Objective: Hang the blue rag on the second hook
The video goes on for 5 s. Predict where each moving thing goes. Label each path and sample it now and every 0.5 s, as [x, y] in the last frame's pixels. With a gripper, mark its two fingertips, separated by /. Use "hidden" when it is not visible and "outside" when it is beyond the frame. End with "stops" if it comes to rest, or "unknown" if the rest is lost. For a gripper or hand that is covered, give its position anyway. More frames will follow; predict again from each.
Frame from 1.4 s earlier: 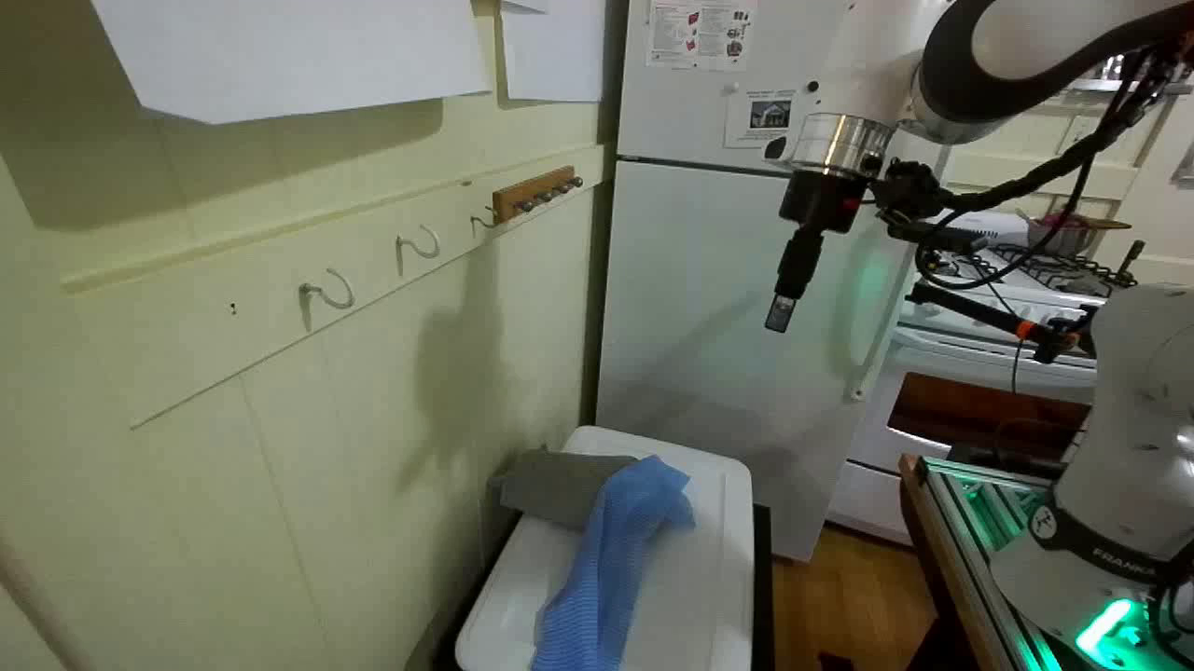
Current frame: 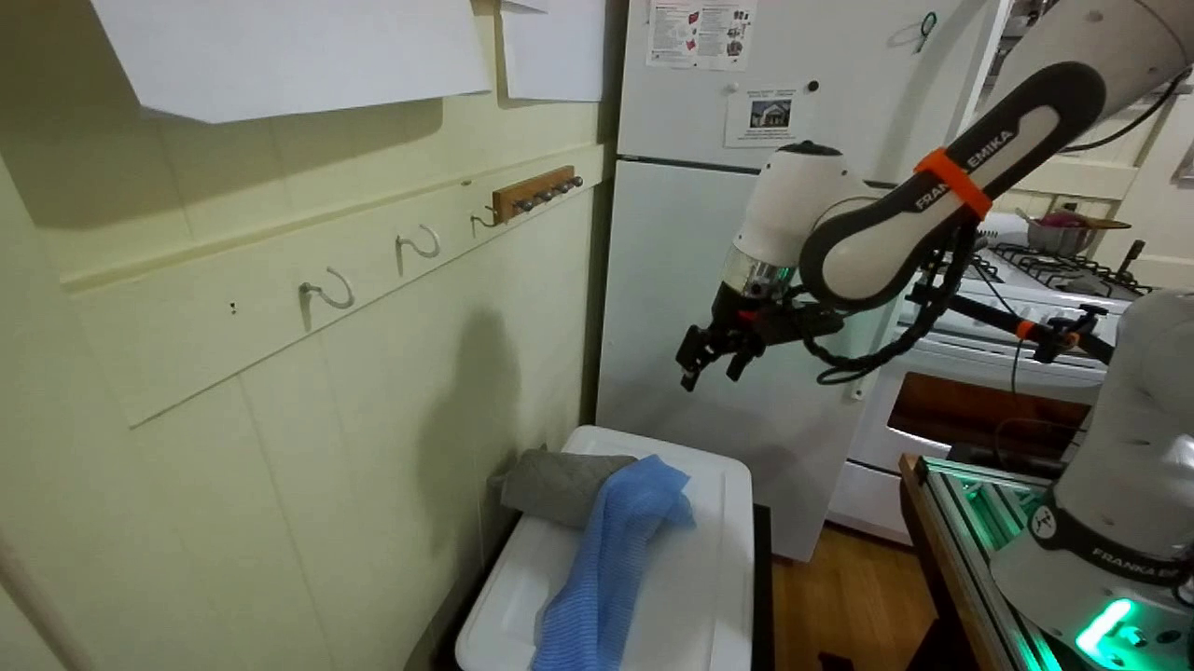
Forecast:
gripper: [729, 378]/[688, 388] [735, 428]/[689, 439] [733, 444]/[686, 456] [740, 469]/[693, 485] [705, 505]/[659, 519] [669, 528]/[625, 536] [648, 538]/[605, 545] [633, 556]/[594, 562] [616, 563]/[602, 565] [620, 564]/[619, 564] [617, 533]/[617, 533]

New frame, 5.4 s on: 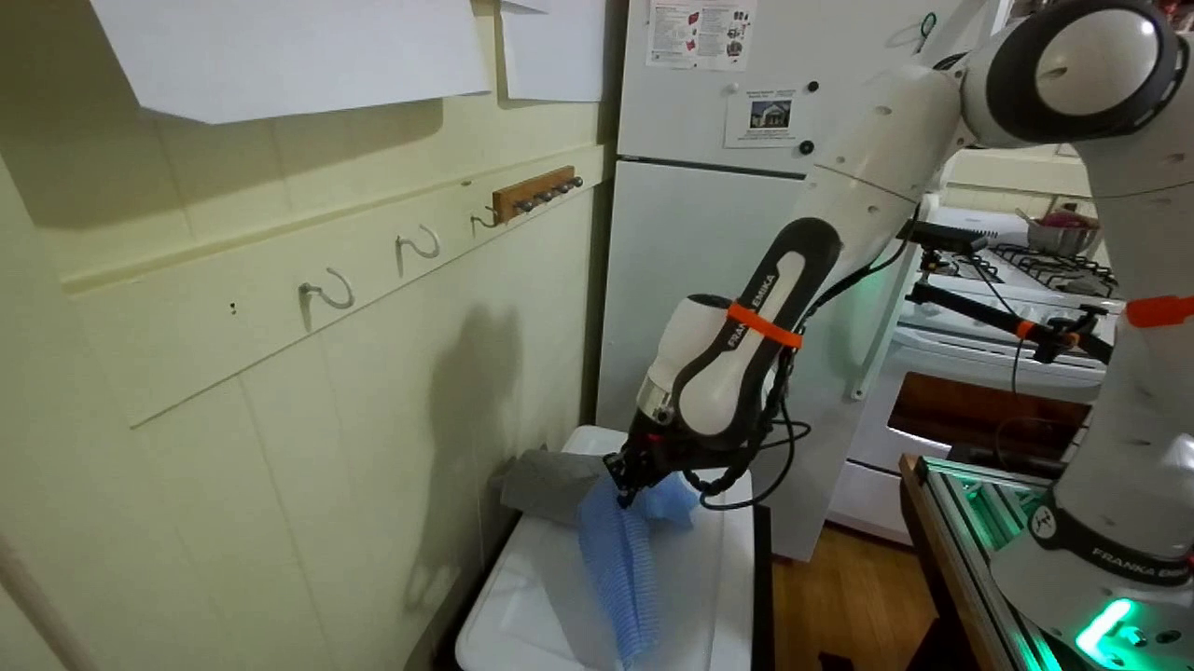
blue striped rag: [625, 548] [635, 519] [590, 468] [561, 412] [533, 360] [517, 337] [501, 314] [482, 297] [464, 298] [463, 310] [462, 320]
gripper: [624, 503]/[623, 503] [621, 454]/[621, 454] [596, 401]/[596, 401] [566, 326]/[566, 326] [546, 258]/[546, 258] [502, 192]/[502, 192] [493, 178]/[492, 178] [479, 150]/[478, 150] [467, 170]/[467, 170] [422, 167]/[421, 167] [411, 197]/[411, 197]

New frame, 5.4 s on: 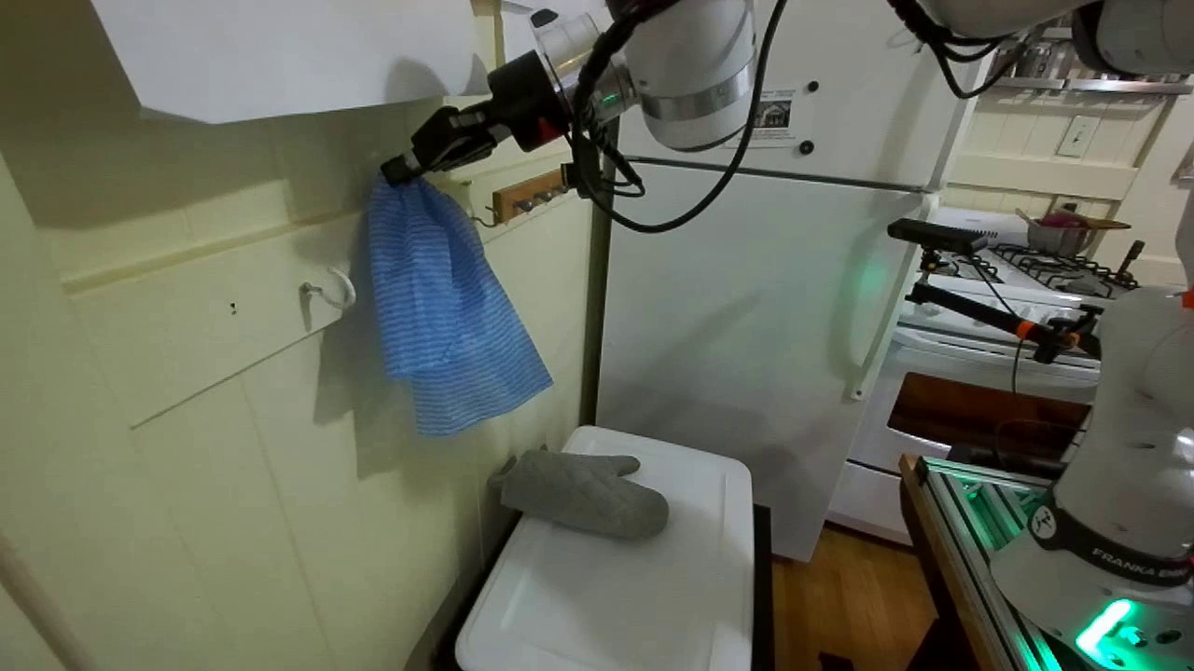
blue striped rag: [450, 317] [451, 322] [451, 322] [443, 322] [431, 314] [432, 308] [433, 306] [433, 309] [439, 309] [431, 312] [424, 313]
gripper: [389, 179]/[388, 179] [396, 211]/[396, 211] [398, 211]/[396, 211] [408, 205]/[384, 204] [419, 195]/[382, 188] [415, 175]/[376, 161] [418, 172]/[379, 156] [428, 194]/[387, 171] [425, 191]/[384, 154] [435, 208]/[391, 167] [442, 196]/[396, 145]

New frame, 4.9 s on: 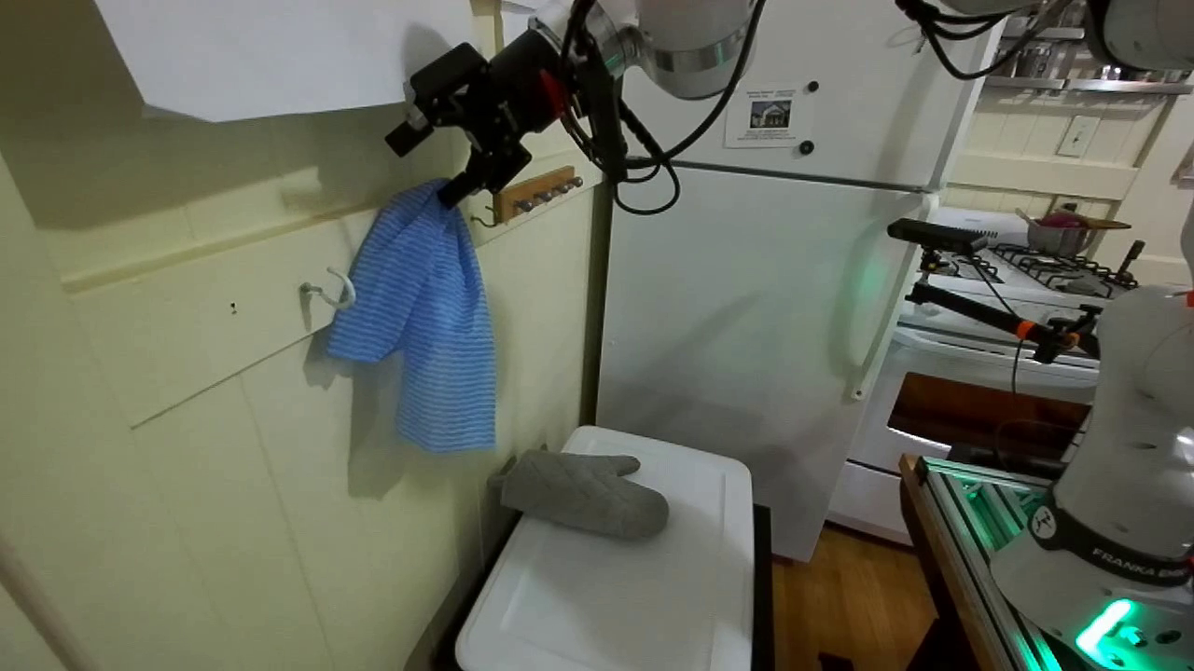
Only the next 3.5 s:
gripper: [442, 202]/[396, 155] [448, 188]/[398, 138] [464, 198]/[410, 151] [480, 203]/[430, 160] [517, 213]/[477, 191] [563, 227]/[540, 222] [598, 213]/[590, 214] [617, 204]/[610, 205]

